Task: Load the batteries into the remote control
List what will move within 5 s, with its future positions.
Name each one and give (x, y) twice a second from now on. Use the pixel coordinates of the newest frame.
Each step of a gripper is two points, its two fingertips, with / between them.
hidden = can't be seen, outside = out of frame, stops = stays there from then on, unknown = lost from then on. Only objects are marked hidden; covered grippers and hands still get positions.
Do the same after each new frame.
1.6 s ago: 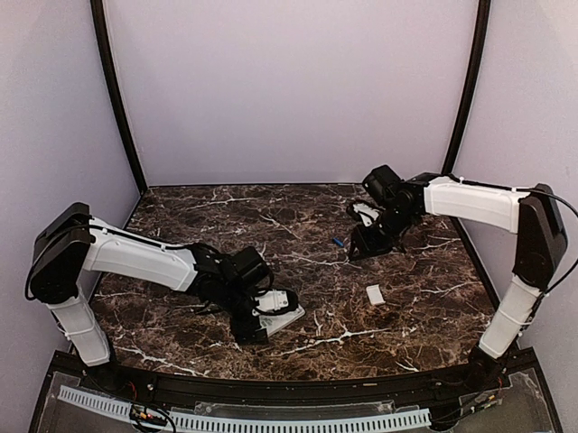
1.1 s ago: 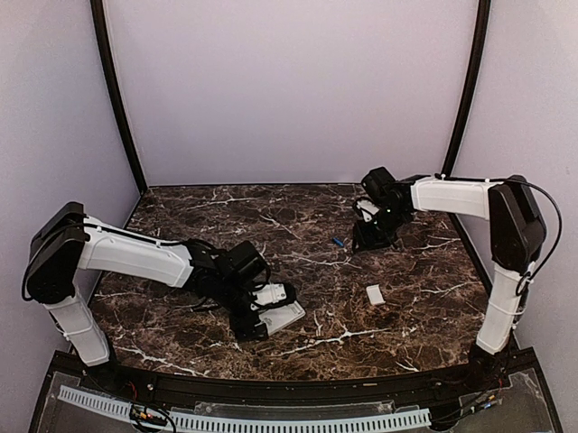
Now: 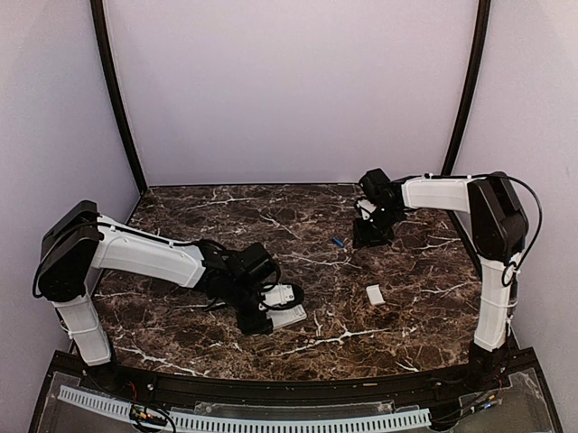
blue battery: (338, 242) (338, 242) (338, 242) (338, 242) hidden hidden hidden hidden (326, 197) (326, 194) (328, 248)
robot's left gripper: (264, 309)/(269, 331) (262, 303)/(268, 328) (268, 280)/(276, 311) (268, 282)/(277, 313) (265, 284)/(274, 314) (264, 281)/(273, 312) (263, 280)/(273, 311) (257, 264)/(268, 296) (249, 256)/(262, 289) (243, 265)/(259, 296) (246, 306)/(254, 339)
robot's right gripper: (355, 246)/(367, 245) (355, 245)/(366, 245) (354, 249)/(364, 249) (352, 243)/(363, 243) (334, 227)/(346, 223) (337, 246)/(345, 242) (337, 243)/(338, 243) (325, 224)/(326, 224) (324, 201)/(324, 200) (326, 195)/(327, 194) (329, 255)/(330, 254)

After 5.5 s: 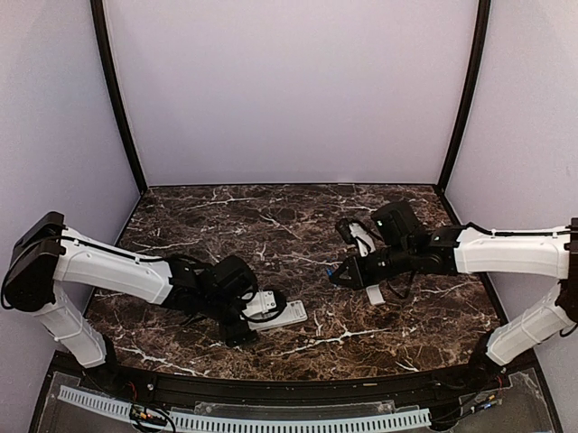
blue battery: (330, 274) (302, 290) (293, 283) hidden hidden (331, 299) (336, 335) hidden (336, 343) stops
robot's left gripper: (250, 309)/(257, 339) (248, 274)/(267, 304) (245, 264)/(269, 286) (246, 261)/(269, 284) (248, 254)/(272, 277) (235, 219)/(263, 238) (234, 217)/(262, 237) (234, 217)/(262, 237) (234, 217)/(262, 237) (218, 216)/(249, 230) (196, 236)/(226, 242)
robot's right gripper: (331, 279)/(332, 279) (304, 294)/(305, 293) (294, 288)/(295, 287) (336, 293)/(338, 293) (344, 291)/(345, 290) (337, 291)/(337, 290) (339, 331)/(338, 329) (341, 344)/(335, 340) (343, 338)/(329, 327) (296, 287)/(326, 260) (330, 274)/(354, 284)

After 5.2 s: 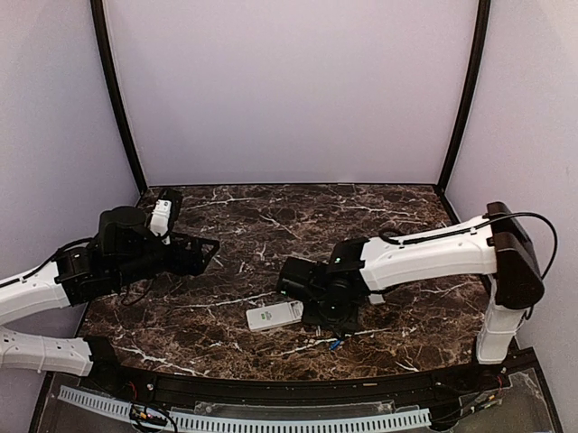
white remote control: (276, 316) (276, 316) (276, 316) (276, 316) (276, 316) (276, 316) (276, 316) (276, 316) (277, 316) (284, 318) (316, 325)
blue battery: (336, 343) hidden hidden hidden hidden (307, 300) (315, 300) (333, 295) (343, 294) (349, 289) (359, 288)
robot's left gripper: (190, 238)/(218, 244) (193, 246)/(221, 252) (197, 248)/(224, 255) (196, 247)/(223, 255) (202, 255)/(228, 264) (211, 271)/(237, 284) (241, 305)/(263, 333) (270, 299)/(284, 331) (264, 300)/(275, 328) (272, 313)/(278, 331) (308, 317)/(313, 337)
robot's right gripper: (313, 321)/(341, 325) (333, 344)/(355, 349) (328, 345)/(344, 350) (335, 350)/(338, 351) (333, 342)/(336, 342) (309, 307)/(311, 307) (319, 308)/(321, 308) (342, 302)/(344, 301) (349, 301)/(351, 301) (353, 296)/(354, 296) (364, 296)/(366, 296)

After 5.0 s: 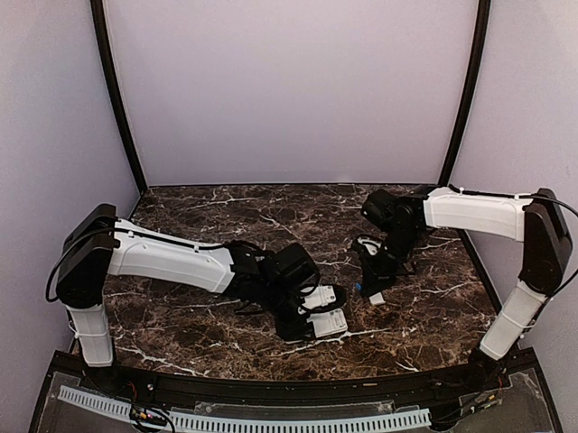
blue battery: (359, 288) (356, 300) (346, 314) (338, 326) (334, 324) stops
robot's left gripper: (307, 317)/(312, 337) (296, 318)/(306, 352) (286, 321)/(296, 352) (291, 324)/(299, 347) stops
robot's right gripper: (363, 295)/(365, 295) (365, 303)/(367, 303) (348, 325)/(350, 325) (342, 332)/(344, 332) (337, 330)/(339, 330) (334, 329)/(336, 329) (332, 326)/(337, 326) (330, 319)/(338, 319) (344, 328)/(349, 328) (339, 331)/(343, 331) (338, 331)/(340, 332)

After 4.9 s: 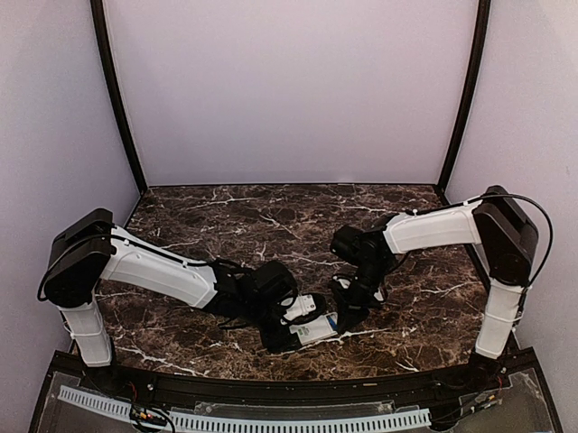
robot's left gripper: (292, 326)/(299, 348) (292, 326)/(299, 348) (292, 325)/(298, 348) (292, 325)/(298, 348) (292, 325)/(298, 348) (292, 325)/(298, 348) (292, 325)/(298, 348) (286, 319)/(295, 349) (280, 274)/(299, 305) (268, 273)/(292, 299) (269, 275)/(292, 300)
robot's right gripper: (338, 331)/(340, 331) (337, 332)/(337, 332) (341, 333)/(341, 333) (333, 318)/(339, 318) (333, 322)/(336, 322) (334, 326)/(334, 326) (334, 323)/(334, 323) (350, 250)/(362, 251) (359, 216)/(375, 217) (354, 230)/(368, 230) (348, 241)/(363, 240)

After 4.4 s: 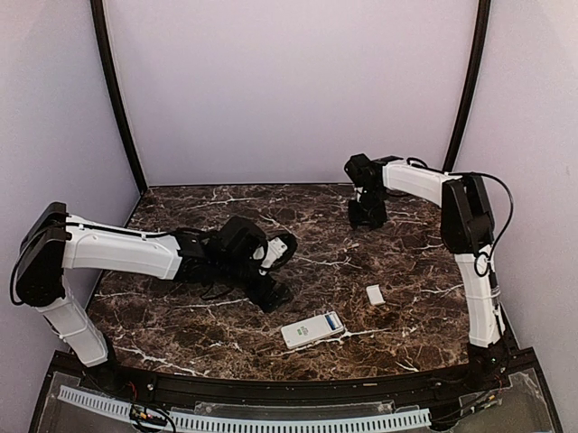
copper and black battery: (352, 246) hidden hidden hidden hidden hidden hidden (328, 273) (328, 269) (327, 248) (332, 293)
robot's left gripper: (268, 273)/(292, 298) (269, 274)/(292, 300) (269, 276)/(292, 301) (269, 277)/(291, 303) (268, 278)/(290, 304) (269, 280)/(290, 306) (274, 299)/(289, 331) (274, 316)/(287, 352) (279, 321)/(290, 357) (282, 321)/(293, 357) (283, 321)/(294, 351)
robot's right gripper: (355, 228)/(369, 229) (348, 238)/(363, 237) (350, 246)/(365, 245) (355, 250)/(365, 249) (354, 248)/(361, 248) (355, 249)/(357, 249) (346, 247)/(347, 247) (329, 275)/(330, 274) (328, 274)/(329, 272) (326, 250)/(327, 249) (332, 301)/(333, 300)

